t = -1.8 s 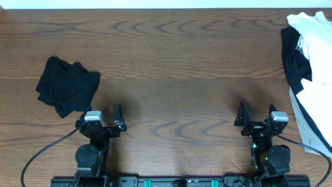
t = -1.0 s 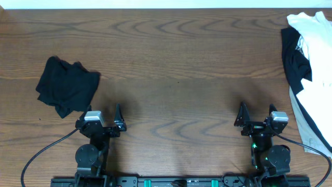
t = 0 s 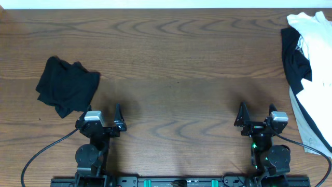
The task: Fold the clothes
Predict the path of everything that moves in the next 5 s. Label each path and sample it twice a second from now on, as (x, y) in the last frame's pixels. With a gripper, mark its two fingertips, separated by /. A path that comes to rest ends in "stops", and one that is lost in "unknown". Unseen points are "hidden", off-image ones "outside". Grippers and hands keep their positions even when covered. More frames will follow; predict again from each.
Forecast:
white T-shirt: (319, 73) (319, 73) (319, 73) (319, 73) (319, 73) (319, 73) (319, 73) (319, 73) (319, 73) (318, 71) (318, 65)
robot's left gripper: (91, 106)/(118, 104) (91, 106)/(118, 104) (91, 106)/(118, 104) (91, 106)/(118, 104) (98, 105)/(123, 105) (93, 100)/(120, 96) (98, 110)/(125, 105) stops
robot's right gripper: (243, 102)/(269, 104) (243, 102)/(269, 104) (243, 102)/(269, 104) (240, 103)/(266, 104) (243, 106)/(272, 107) (254, 94)/(286, 99) (267, 78)/(298, 84) (305, 100)/(323, 112) (304, 106)/(319, 117) (310, 106)/(318, 112) (316, 109)/(316, 109)

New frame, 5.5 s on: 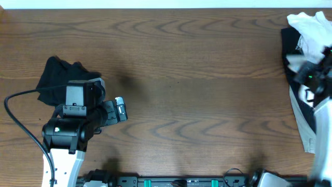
white T-shirt: (317, 60) (284, 65) (255, 69) (231, 72) (221, 75) (220, 76) (220, 76) (220, 77) (206, 79) (186, 83) (186, 83)
robot's left gripper: (98, 110)/(125, 105) (98, 110)/(125, 105) (98, 110)/(125, 105) (98, 110)/(125, 105) (105, 105)/(130, 97) (138, 107)/(157, 103) (155, 101)/(170, 98) (167, 93)/(179, 90) (154, 102)/(154, 102) (106, 93)/(121, 85) (127, 105)/(143, 100)
robot's right gripper: (306, 70)/(306, 70) (226, 79)/(226, 79) (176, 83)/(176, 83) (162, 61)/(186, 57) (216, 86)/(242, 84) (227, 89)/(253, 90) (227, 92)/(254, 93) (228, 95)/(255, 96) (229, 96)/(255, 97) (232, 92)/(259, 95) (248, 76)/(271, 84)

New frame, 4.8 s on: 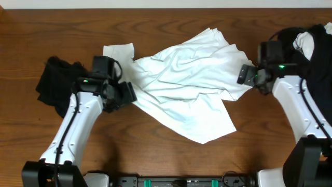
white T-shirt: (186, 83) (186, 83) (186, 83) (188, 85) (192, 87) (195, 89) (195, 89) (193, 89) (189, 85) (187, 87) (185, 90)
robot's left gripper: (121, 103)/(136, 96) (131, 106)/(147, 102) (131, 106)/(147, 102) (131, 109)/(146, 105) (143, 123)/(160, 121) (173, 139)/(189, 139) (179, 140)/(193, 140) (166, 136)/(167, 136) (141, 117)/(142, 117) (152, 125)/(152, 125) (143, 110)/(143, 110)
robot's right gripper: (243, 77)/(267, 84) (248, 77)/(269, 86) (251, 73)/(262, 77) (259, 82)/(259, 82) (274, 104)/(274, 104) (274, 106)/(274, 106) (274, 106)/(274, 106) (274, 107)/(274, 107) (273, 108)/(273, 108) (273, 108)/(273, 108) (269, 113)/(269, 113)

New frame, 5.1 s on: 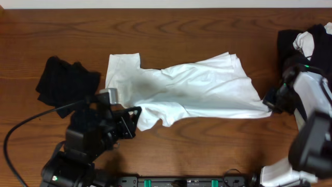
white T-shirt: (185, 90) (184, 102) (190, 110) (198, 79) (203, 44) (209, 78) (209, 84) (208, 85) (208, 85) (206, 82) (203, 77)
robot's left gripper: (139, 106)/(139, 106) (119, 98)/(120, 98) (116, 84)/(116, 84) (138, 21)/(138, 21) (129, 46)/(130, 46) (149, 105)/(149, 105) (149, 116)/(166, 117) (133, 81)/(139, 81) (138, 86)/(139, 86) (137, 71)/(138, 70) (127, 76)/(130, 75)
robot's right gripper: (273, 109)/(273, 109) (309, 96)/(309, 96) (311, 89)/(311, 89) (291, 49)/(291, 49) (309, 65)/(309, 65) (291, 106)/(291, 106) (291, 107)/(291, 107) stops

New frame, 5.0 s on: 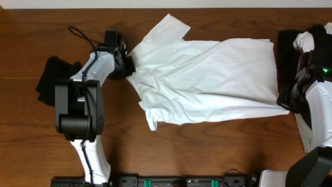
white T-shirt: (203, 77) (202, 82) (202, 82) (202, 82) (202, 82) (202, 82) (202, 82) (202, 82) (203, 83) (203, 85) (204, 88)
robot's left gripper: (127, 76)/(130, 75) (119, 101)/(129, 98) (143, 127)/(152, 126) (156, 123)/(164, 123) (166, 116)/(175, 116) (182, 136)/(189, 136) (161, 125)/(170, 125) (151, 125)/(160, 124) (159, 126)/(163, 126) (188, 149)/(188, 149) (176, 153)/(184, 151)

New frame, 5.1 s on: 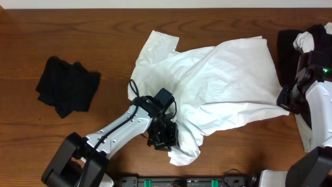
white T-shirt: (204, 88) (204, 88) (204, 88) (204, 88) (204, 88) (201, 88) (192, 82) (191, 85) stops
robot's left gripper: (172, 150)/(180, 149) (165, 136)/(172, 135) (165, 136)/(172, 135) (168, 132)/(175, 131) (171, 128)/(172, 128) (136, 109)/(136, 109) (112, 104)/(113, 104) (107, 103)/(114, 99) (121, 125)/(128, 120) (134, 127)/(141, 122) (134, 124)/(142, 120)

